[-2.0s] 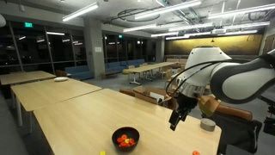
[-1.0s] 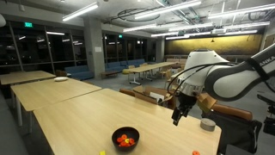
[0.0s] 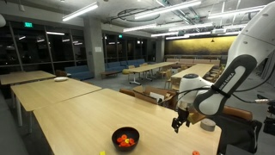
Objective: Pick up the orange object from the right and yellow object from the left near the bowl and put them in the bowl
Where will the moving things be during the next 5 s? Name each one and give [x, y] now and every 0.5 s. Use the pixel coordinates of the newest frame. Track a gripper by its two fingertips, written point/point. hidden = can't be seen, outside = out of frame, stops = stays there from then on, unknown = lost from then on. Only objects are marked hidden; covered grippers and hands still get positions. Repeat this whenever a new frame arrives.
gripper: [187, 126]/[177, 132] [190, 133]/[179, 138] [193, 140]/[182, 144] [194, 145]/[182, 148] [193, 145]/[181, 147] [192, 147]/[179, 149] [191, 150]/[178, 152] [196, 150]/[183, 153] [205, 149]/outside [208, 149]/outside [211, 149]/outside

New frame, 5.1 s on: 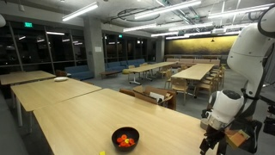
orange ring toy: hidden hidden hidden hidden hidden hidden hidden hidden hidden [192, 148] [168, 134]
gripper: [211, 149]/outside [214, 153]/outside outside outside [210, 152]/outside [208, 151]/outside [206, 152]/outside outside [205, 153]/outside [193, 146]/[190, 150] [166, 131]/[163, 134]

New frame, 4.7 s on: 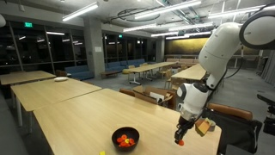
orange ring toy: [181, 143] [156, 126] [142, 124] [132, 126] [130, 134] [131, 137] stops
gripper: [180, 140]/[177, 143] [156, 124]/[152, 127] [140, 118]/[137, 121] [132, 123]/[128, 126] [136, 126]/[128, 131] [143, 134]/[135, 142] [153, 153]/outside outside outside outside outside

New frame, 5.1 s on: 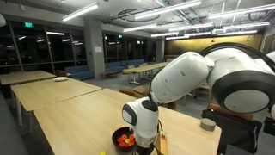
small yellow toy: hidden hidden hidden hidden hidden hidden hidden hidden hidden [130, 137] [135, 131]
gripper: outside outside outside outside outside outside outside outside [126, 150]/outside [132, 132]/[131, 137] [135, 130]/[134, 134]

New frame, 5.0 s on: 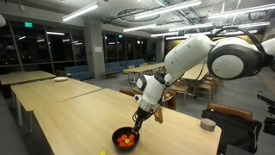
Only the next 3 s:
small yellow toy: [135, 131] [134, 135] [133, 140] [132, 143] stops
gripper: [135, 130]/[134, 134] [134, 134]/[132, 138] [138, 130]/[135, 139] [152, 109]/[146, 117] [174, 99]/[168, 106] [191, 98]/[188, 104] [208, 104]/[208, 110]

